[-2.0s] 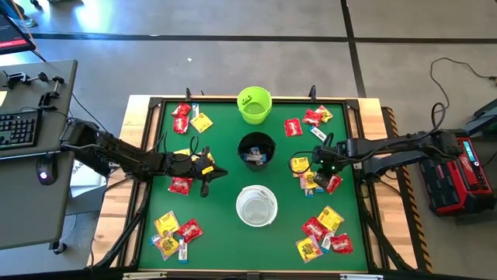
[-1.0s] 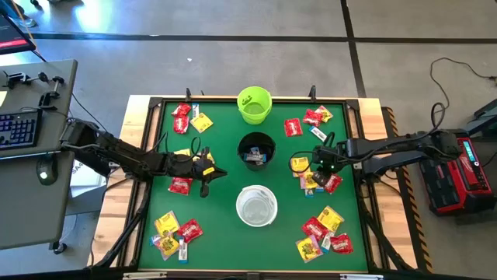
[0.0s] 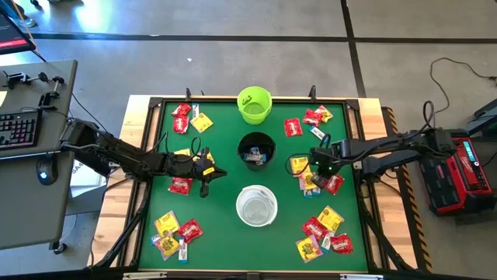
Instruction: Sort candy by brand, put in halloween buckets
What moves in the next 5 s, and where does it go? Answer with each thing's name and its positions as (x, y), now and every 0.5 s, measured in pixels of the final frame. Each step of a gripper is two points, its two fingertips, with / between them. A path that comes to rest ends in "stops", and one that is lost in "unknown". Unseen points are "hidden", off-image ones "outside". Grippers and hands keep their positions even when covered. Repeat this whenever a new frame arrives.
yellow candy packet: (309, 181) (309, 181) (309, 181) (309, 181) (307, 180) (304, 178) (302, 177) stops
robot's right gripper: (321, 174)/(321, 174) (317, 166)/(317, 166) (314, 167)/(314, 166) (319, 173)/(322, 168) (317, 175)/(318, 174) (314, 170)/(314, 170) (314, 178)/(319, 174) (315, 181)/(322, 176) (316, 181)/(320, 178) (317, 180)/(321, 178) (305, 174)/(309, 170)

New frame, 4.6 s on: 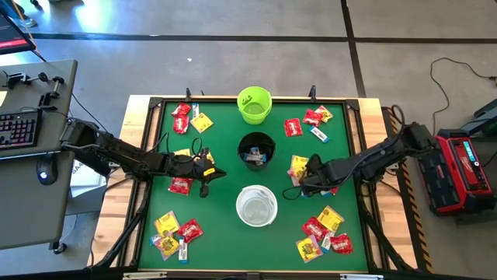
white and blue candy bar: (321, 186) hidden (273, 159) hidden hidden (255, 154) stops
robot's right gripper: (316, 180)/(320, 177) (299, 170)/(303, 166) (268, 145)/(272, 141) (250, 141)/(253, 136) (250, 146)/(253, 142) (249, 149)/(253, 142) (249, 143)/(251, 139) (284, 130)/(284, 130) (309, 131)/(309, 131) (317, 138)/(324, 134) (321, 137)/(328, 133)

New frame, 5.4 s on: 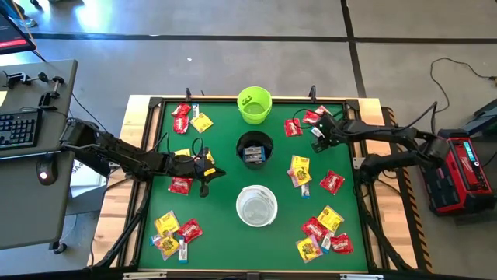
robot's right gripper: (321, 142)/(328, 138) (322, 139)/(323, 139) (317, 139)/(317, 139) (303, 138)/(303, 138) (298, 140)/(298, 140) (301, 145)/(307, 142) (297, 146)/(308, 145) (298, 140)/(309, 138) (297, 136)/(308, 135) (296, 136)/(308, 135) (303, 143)/(314, 140)

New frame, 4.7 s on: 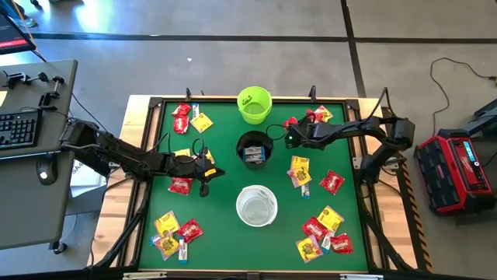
white and blue candy bar: hidden hidden (308, 140) (308, 140) (307, 139) (305, 137) (305, 137) (304, 137) (304, 137) (298, 135) (282, 130)
robot's right gripper: (296, 139)/(307, 137) (305, 143)/(316, 140) (305, 140)/(312, 136) (303, 141)/(310, 137) (303, 138)/(304, 137) (302, 135)/(302, 135) (306, 142)/(309, 140) (307, 145)/(314, 140) (307, 144)/(308, 143) (299, 141)/(299, 141) (285, 135)/(285, 135)

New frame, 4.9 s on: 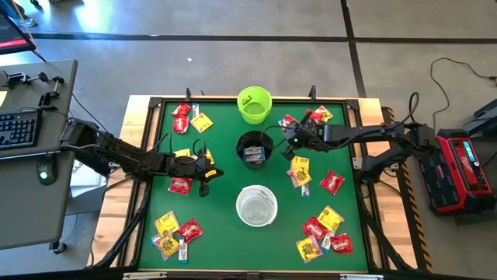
white and blue candy bar: (286, 128) (267, 136) hidden hidden (254, 153) stops
robot's left gripper: (224, 173)/(224, 174) (224, 173)/(224, 174) (224, 173)/(224, 174) (224, 173)/(224, 174) (224, 173)/(224, 174) (224, 173)/(224, 174) (219, 174)/(219, 175) (201, 181)/(201, 182) (178, 181)/(178, 185) (176, 174)/(176, 180) (177, 171)/(178, 177)
robot's right gripper: (288, 136)/(288, 136) (271, 143)/(271, 143) (263, 148)/(263, 148) (263, 149)/(263, 148) (262, 150)/(263, 146) (257, 144)/(257, 143) (275, 147)/(275, 147) (286, 152)/(286, 152) stops

